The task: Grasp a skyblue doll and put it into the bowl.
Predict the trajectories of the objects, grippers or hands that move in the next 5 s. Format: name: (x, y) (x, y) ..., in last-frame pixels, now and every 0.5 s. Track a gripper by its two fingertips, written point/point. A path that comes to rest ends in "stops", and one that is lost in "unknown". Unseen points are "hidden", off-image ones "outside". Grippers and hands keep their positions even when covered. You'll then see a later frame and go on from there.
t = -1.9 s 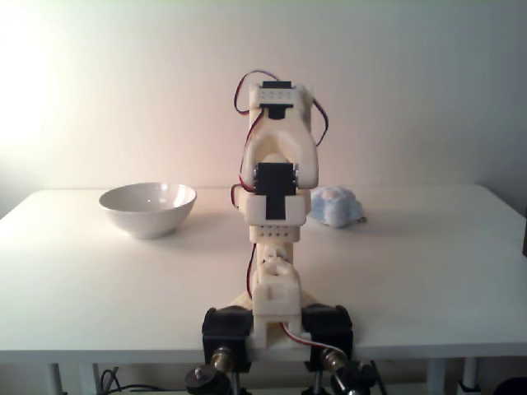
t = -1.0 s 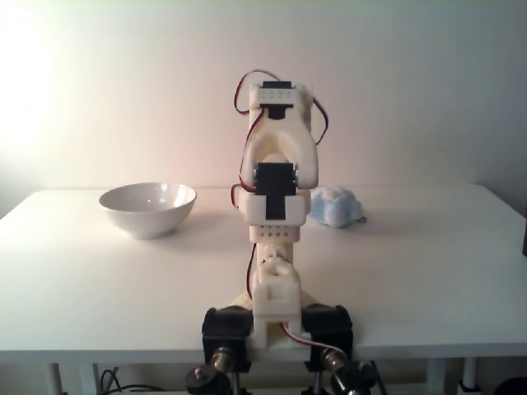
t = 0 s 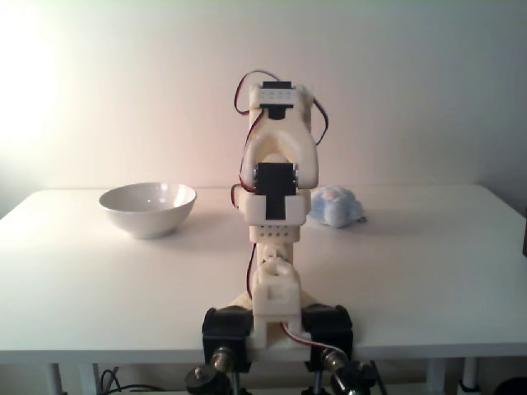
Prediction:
white robot gripper: (274, 196)/(283, 197) (274, 196)/(283, 197) (274, 196)/(283, 197) (276, 170)/(285, 172) (311, 125)/(321, 130) (326, 120)/(337, 125) (334, 125)/(347, 131) (343, 131)/(357, 137) (331, 145)/(373, 155) (320, 160)/(389, 174) (315, 190)/(370, 198)

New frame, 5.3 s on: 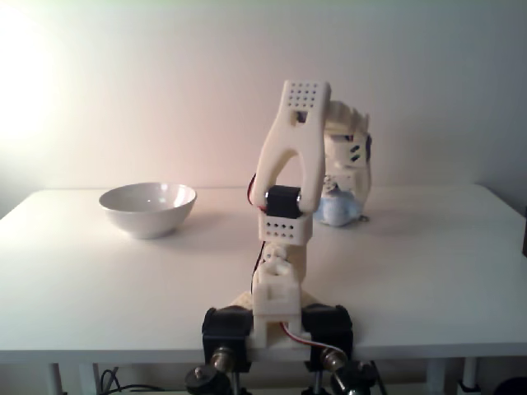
sky-blue plush doll: (336, 207) (333, 206) (333, 190) (328, 145) (293, 89) (223, 77) (184, 96) (144, 115) (133, 139) (141, 165) (150, 170)
white robot gripper: (311, 208)/(359, 213) (331, 208)/(348, 211) (332, 192)/(348, 195) (326, 146)/(342, 149) (287, 89)/(302, 91) (213, 75)/(227, 77) (171, 95)/(185, 98) (129, 115)/(142, 118) (118, 140)/(131, 143) (127, 167)/(142, 170) (136, 172)/(151, 175)

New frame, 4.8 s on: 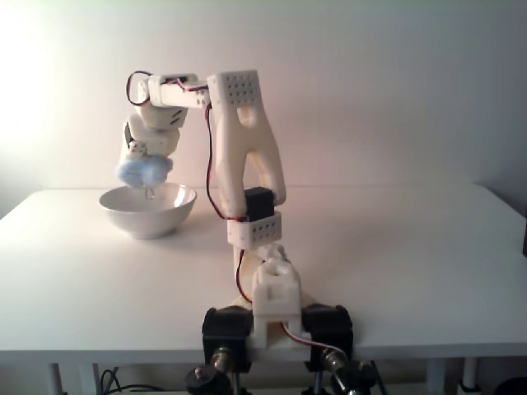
sky-blue plush doll: (145, 171) (157, 168) (152, 173) (150, 204) stops
white robot gripper: (132, 174)/(147, 176) (142, 170)/(158, 174) (114, 160)/(166, 173) (101, 139)/(165, 153) (131, 87)/(189, 101) (203, 15)/(243, 27) (240, 35)/(263, 41) (260, 98)/(273, 101) (264, 174)/(274, 178) (265, 217)/(274, 220) (265, 228)/(274, 230)

